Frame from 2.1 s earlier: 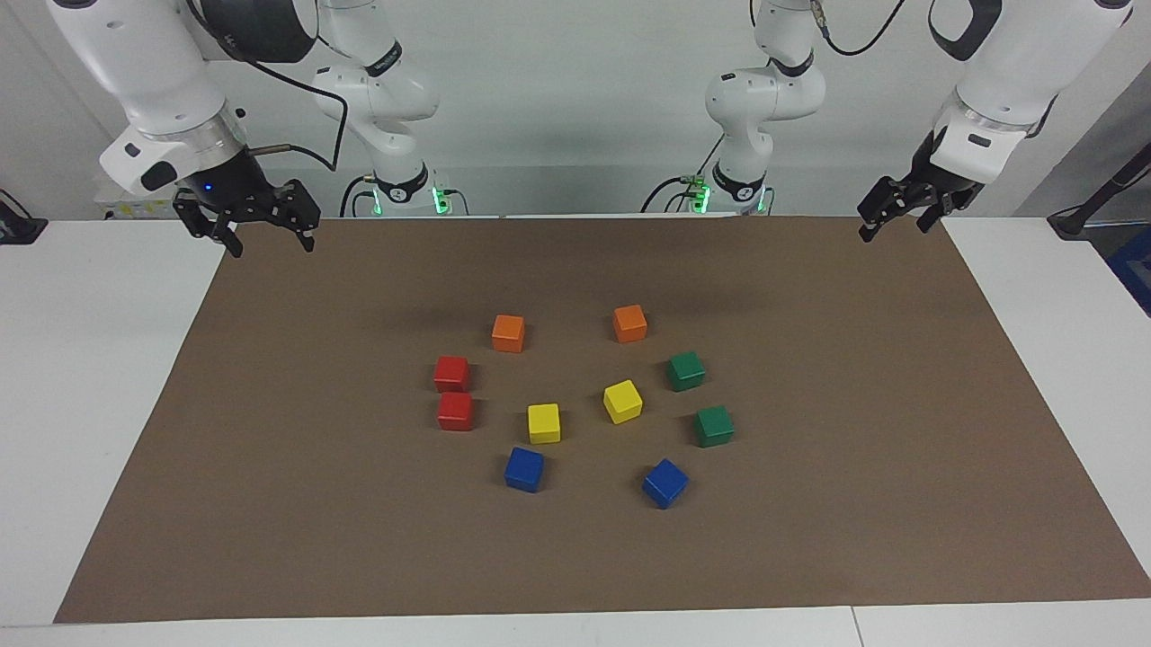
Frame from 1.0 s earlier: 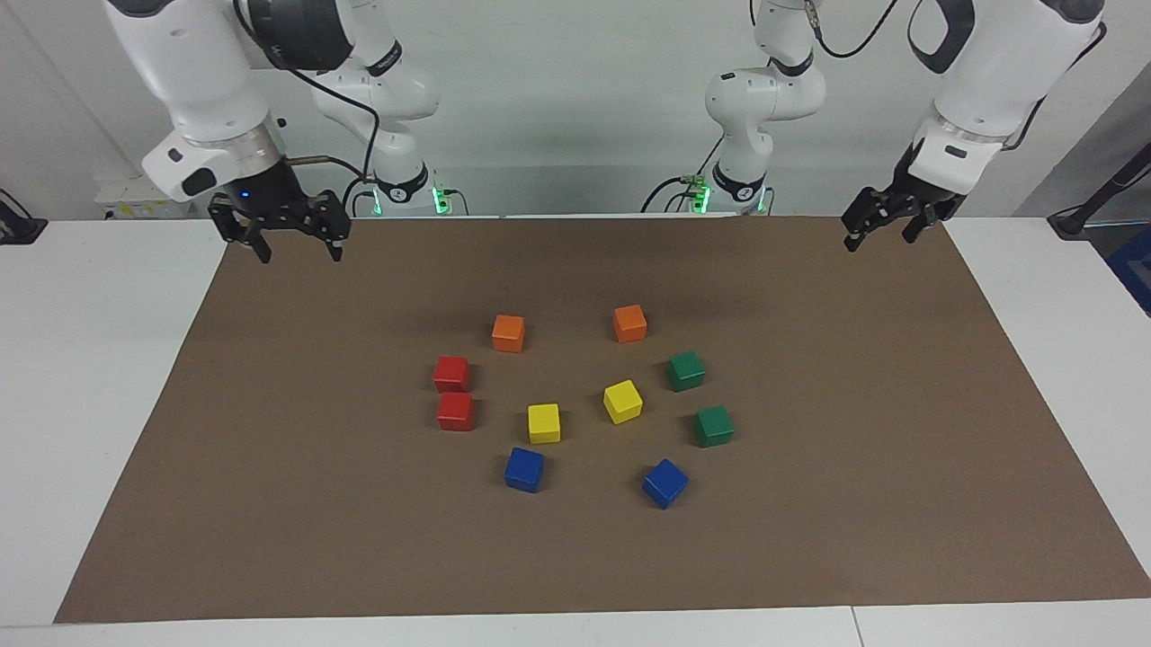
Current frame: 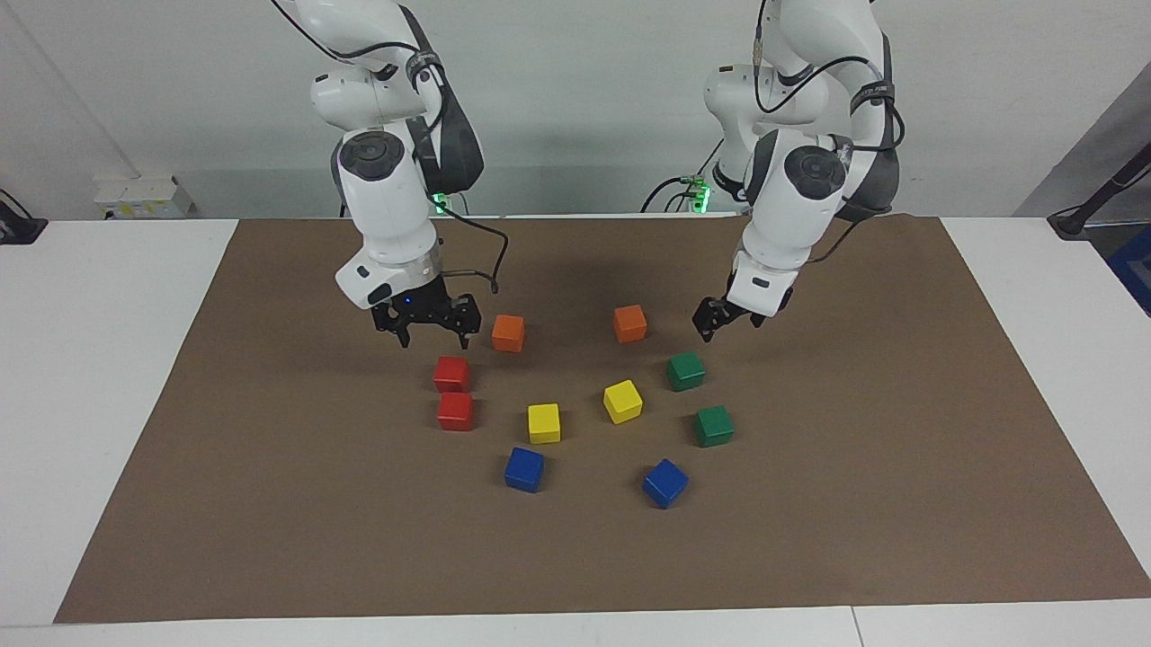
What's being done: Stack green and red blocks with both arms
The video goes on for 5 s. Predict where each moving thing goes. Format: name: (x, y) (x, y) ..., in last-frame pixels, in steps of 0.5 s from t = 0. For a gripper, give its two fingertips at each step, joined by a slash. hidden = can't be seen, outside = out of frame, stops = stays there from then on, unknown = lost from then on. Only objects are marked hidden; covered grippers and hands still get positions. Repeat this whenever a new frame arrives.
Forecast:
red block: (451, 374) (451, 374) (451, 374) (451, 374) (450, 374) (371, 388) (321, 397) (287, 405) (295, 413) stops
green block: (685, 370) (685, 370) (685, 370) (684, 372) (696, 372) (841, 355) (896, 352) (891, 360) stops
robot's left gripper: (697, 349)/(741, 335) (664, 371)/(707, 356) (664, 377)/(705, 363) (666, 382)/(692, 374) (706, 377)/(731, 369) (836, 358)/(864, 354) (878, 356)/(903, 353) (872, 365)/(897, 363) (872, 369)/(897, 367) (867, 367)/(907, 366) (884, 363)/(931, 363)
robot's right gripper: (411, 349)/(464, 351) (425, 365)/(475, 368) (429, 374)/(478, 377) (432, 378)/(479, 380) (439, 381)/(466, 382) (381, 391)/(411, 389) (277, 402)/(311, 398) (272, 418)/(304, 413) (285, 418)/(315, 414) (282, 418)/(319, 412) (281, 420)/(335, 412)

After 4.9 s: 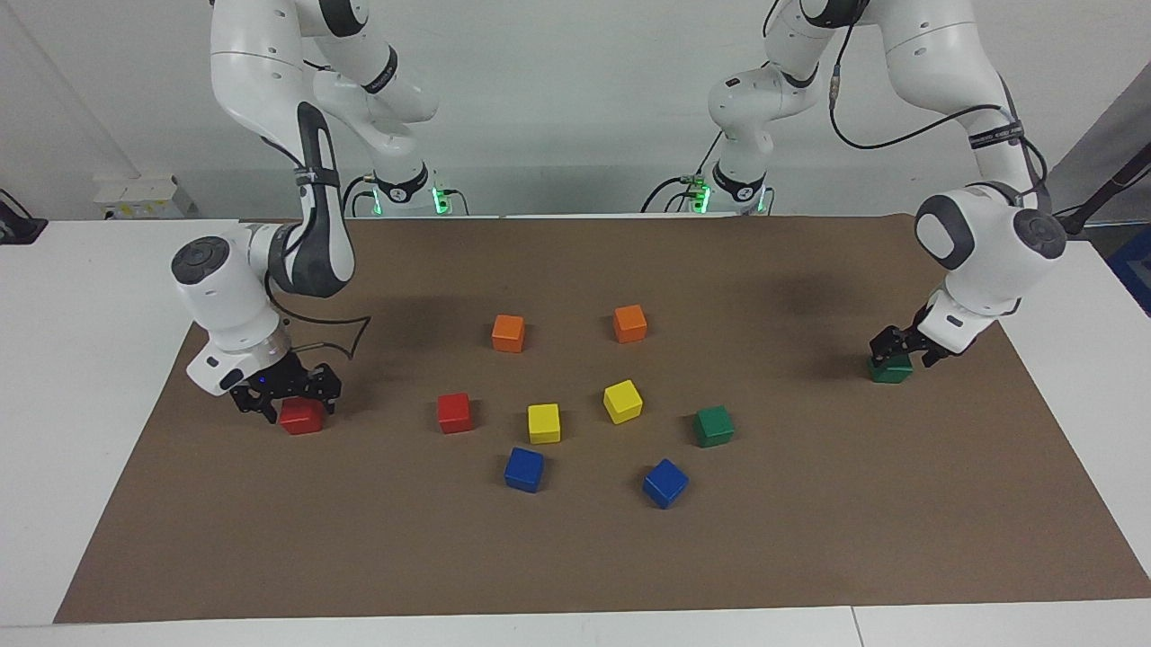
red block: (455, 412) (455, 412) (455, 412) (453, 412) (446, 413) (431, 417) (420, 419) (377, 419) (290, 408) (294, 406) (299, 405)
green block: (714, 426) (714, 426) (714, 426) (714, 426) (714, 426) (714, 426) (723, 423) (810, 399) (917, 352) stops
robot's left gripper: (879, 364)/(925, 363) (814, 376)/(863, 368) (706, 407)/(753, 394) (702, 431)/(749, 418) (698, 435)/(743, 423) (698, 435)/(739, 427) (701, 433)/(728, 428) (792, 405)/(819, 397) (895, 355)/(924, 353) (909, 353)/(937, 353) (893, 359)/(920, 359)
robot's right gripper: (276, 419)/(329, 411) (378, 400)/(433, 398) (425, 404)/(477, 403) (439, 404)/(489, 404) (428, 406)/(478, 406) (418, 410)/(468, 409) (405, 423)/(435, 423) (364, 422)/(396, 421) (277, 412)/(311, 409) (278, 409)/(310, 408) (290, 410)/(321, 411)

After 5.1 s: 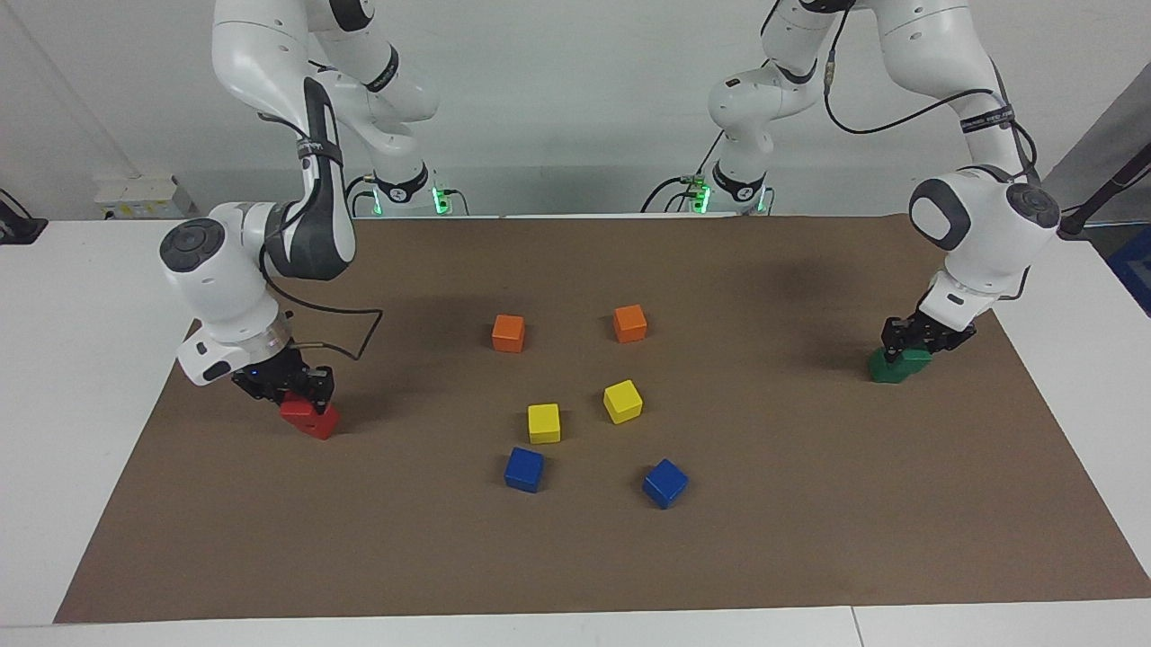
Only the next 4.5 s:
robot's left gripper: (892, 360)/(919, 360) (892, 360)/(921, 361) (889, 351)/(938, 354) (921, 333)/(974, 332) (908, 298)/(960, 290) (901, 263)/(954, 254) (884, 245)/(938, 237) (884, 245)/(938, 237) (880, 244)/(934, 236) (887, 233)/(942, 225)
robot's right gripper: (289, 408)/(320, 410) (287, 404)/(316, 409) (287, 402)/(315, 409) (287, 401)/(315, 408) (286, 401)/(314, 408) (278, 400)/(311, 408) (268, 395)/(316, 408) (278, 390)/(331, 401) (271, 330)/(334, 331) (256, 259)/(322, 261)

